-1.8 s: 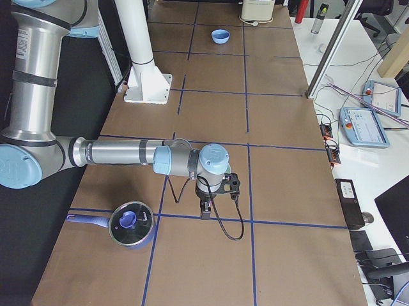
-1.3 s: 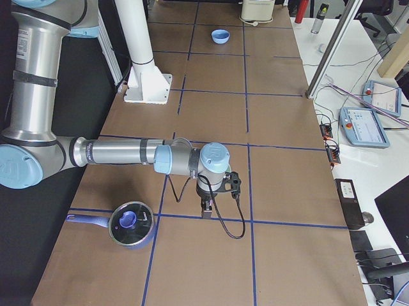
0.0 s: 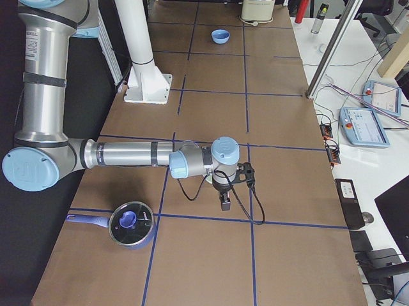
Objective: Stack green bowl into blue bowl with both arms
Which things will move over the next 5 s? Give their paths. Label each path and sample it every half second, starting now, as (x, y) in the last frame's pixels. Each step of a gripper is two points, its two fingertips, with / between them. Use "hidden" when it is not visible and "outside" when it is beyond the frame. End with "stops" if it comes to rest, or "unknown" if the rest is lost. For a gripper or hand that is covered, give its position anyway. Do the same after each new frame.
blue bowl: (220, 36) (220, 36) (220, 36) (222, 38) (223, 47) (225, 65) (227, 83) stops
robot's left gripper: (228, 3)/(226, 8) (224, 21)/(223, 26) (221, 30)/(221, 35) (220, 35)/(220, 35) (227, 40)/(227, 40) (227, 64)/(227, 65) (225, 80)/(225, 80) (225, 81)/(225, 82) (226, 74)/(227, 77) (232, 40)/(230, 47) (231, 6)/(228, 11)
robot's right gripper: (220, 187)/(224, 207) (222, 184)/(225, 204) (222, 184)/(225, 204) (222, 184)/(225, 204) (222, 184)/(225, 204) (222, 183)/(225, 203) (223, 183)/(226, 203) (223, 183)/(226, 203) (223, 179)/(226, 199) (222, 174)/(226, 194) (223, 174)/(226, 194)

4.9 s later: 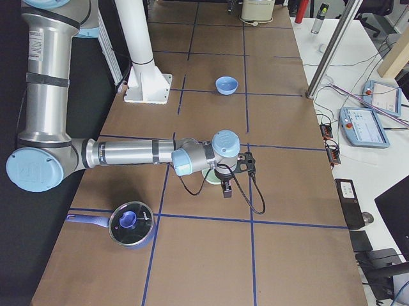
green bowl: (216, 173) (216, 173) (216, 173) (216, 173) (218, 171) (227, 136) (236, 95) (235, 81) (227, 83) stops
robot's left gripper: (233, 13)/(230, 19) outside/(221, 1) stops
robot's right gripper: (223, 174)/(226, 194) (222, 171)/(224, 191) (220, 174)/(220, 192) (218, 175)/(217, 190) (219, 181)/(219, 184) (236, 147)/(236, 147) (237, 98)/(236, 98) (227, 85)/(226, 85) (221, 89)/(220, 90) (220, 91)/(220, 91) (233, 84)/(229, 92)

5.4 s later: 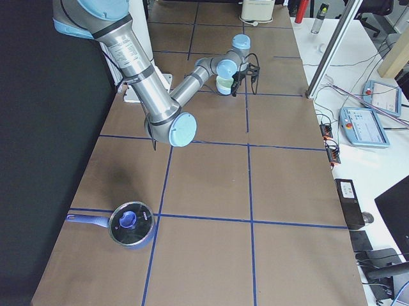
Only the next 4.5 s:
robot's right gripper: (252, 107)/(250, 121) (248, 161)/(252, 179) (227, 196)/(230, 218) (219, 203)/(222, 226) (220, 200)/(223, 222) (221, 197)/(224, 219) stops

